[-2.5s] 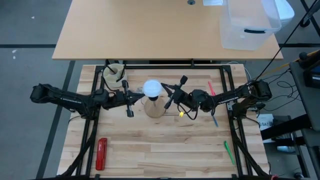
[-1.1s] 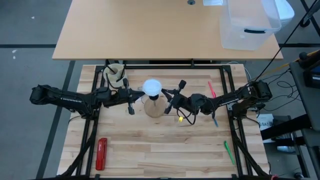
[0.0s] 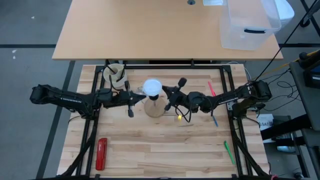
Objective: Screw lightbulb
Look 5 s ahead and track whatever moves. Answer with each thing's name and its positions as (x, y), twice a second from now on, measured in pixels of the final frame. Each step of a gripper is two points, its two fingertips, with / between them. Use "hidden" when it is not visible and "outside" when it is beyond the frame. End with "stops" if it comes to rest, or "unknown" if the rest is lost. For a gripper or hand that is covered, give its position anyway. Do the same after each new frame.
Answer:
robot's left gripper: (146, 96)/(146, 96) (146, 95)/(146, 95) (145, 93)/(145, 93) (145, 90)/(145, 90) (145, 90)/(145, 90) (145, 90)/(145, 90) (144, 90)/(144, 90) (141, 94)/(141, 94) (141, 93)/(141, 93) (141, 90)/(141, 90) (141, 88)/(141, 88)

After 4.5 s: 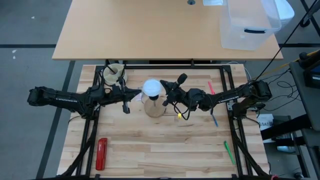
robot's left gripper: (141, 90)/(141, 90) (141, 88)/(141, 88) (141, 87)/(141, 87) (142, 85)/(142, 85) (142, 83)/(142, 83) (138, 83)/(138, 83) (143, 93)/(143, 93) (145, 91)/(145, 91) (145, 89)/(145, 89) (145, 86)/(145, 86) (142, 84)/(142, 84)
robot's right gripper: (161, 81)/(161, 81) (160, 82)/(160, 82) (160, 84)/(160, 84) (160, 86)/(160, 86) (160, 89)/(160, 89) (163, 88)/(163, 88) (162, 82)/(162, 82) (162, 83)/(162, 83) (163, 86)/(163, 86) (162, 91)/(162, 91) (163, 91)/(163, 91)

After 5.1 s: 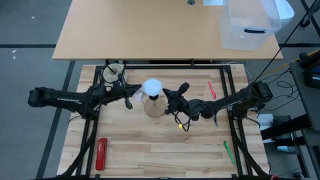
robot's left gripper: (142, 85)/(142, 85) (142, 91)/(142, 91) (144, 91)/(144, 91) (144, 88)/(144, 88) (144, 85)/(144, 85) (142, 83)/(142, 83) (141, 91)/(141, 91) (145, 94)/(145, 94) (145, 92)/(145, 92) (145, 88)/(145, 88) (143, 84)/(143, 84)
robot's right gripper: (163, 89)/(163, 89) (163, 82)/(163, 82) (161, 81)/(161, 81) (162, 84)/(162, 84) (161, 90)/(161, 90) (162, 93)/(162, 93) (163, 84)/(163, 84) (161, 82)/(161, 82) (161, 84)/(161, 84) (160, 90)/(160, 90) (161, 95)/(161, 95)

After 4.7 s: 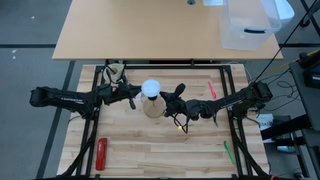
robot's left gripper: (145, 86)/(145, 86) (142, 86)/(142, 86) (141, 93)/(141, 93) (141, 90)/(141, 90) (142, 86)/(142, 86) (140, 82)/(140, 82) (139, 93)/(139, 93) (143, 92)/(143, 92) (143, 86)/(143, 86) (144, 84)/(144, 84) (139, 92)/(139, 92)
robot's right gripper: (160, 92)/(160, 92) (162, 91)/(162, 91) (161, 83)/(161, 83) (160, 85)/(160, 85) (160, 89)/(160, 89) (160, 93)/(160, 93) (160, 84)/(160, 84) (160, 84)/(160, 84) (159, 92)/(159, 92) (161, 94)/(161, 94) (161, 85)/(161, 85)

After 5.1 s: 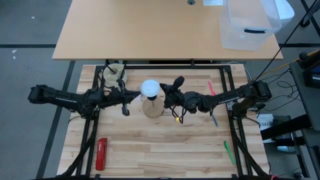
robot's left gripper: (140, 93)/(140, 93) (143, 91)/(143, 91) (143, 90)/(143, 90) (142, 84)/(142, 84) (137, 86)/(137, 86) (141, 93)/(141, 93) (141, 92)/(141, 92) (140, 87)/(140, 87) (139, 83)/(139, 83) (137, 92)/(137, 92) (143, 95)/(143, 95)
robot's right gripper: (160, 84)/(160, 84) (160, 83)/(160, 83) (159, 88)/(159, 88) (158, 95)/(158, 95) (159, 86)/(159, 86) (158, 82)/(158, 82) (158, 85)/(158, 85) (157, 92)/(157, 92) (158, 97)/(158, 97) (160, 87)/(160, 87) (159, 82)/(159, 82)

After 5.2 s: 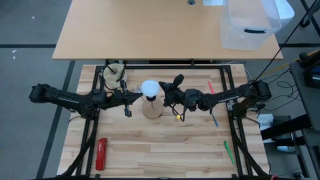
bundled lamp cord with white tag: (138, 92) (138, 92) (139, 88) (139, 88) (139, 88) (139, 88) (146, 89) (173, 91) stops
robot's left gripper: (143, 94)/(143, 94) (142, 92)/(142, 92) (142, 87)/(142, 87) (137, 86)/(137, 86) (137, 94)/(137, 94) (140, 91)/(140, 91) (140, 88)/(140, 88) (139, 86)/(139, 86) (139, 90)/(139, 90) (141, 96)/(142, 99) (135, 96)/(135, 97)
robot's right gripper: (159, 83)/(159, 83) (159, 88)/(159, 88) (156, 98)/(156, 98) (159, 90)/(159, 90) (157, 82)/(157, 82) (156, 83)/(156, 83) (156, 89)/(156, 89) (155, 96)/(155, 96) (156, 103)/(156, 103) (161, 105)/(162, 101) (175, 100)/(176, 100)

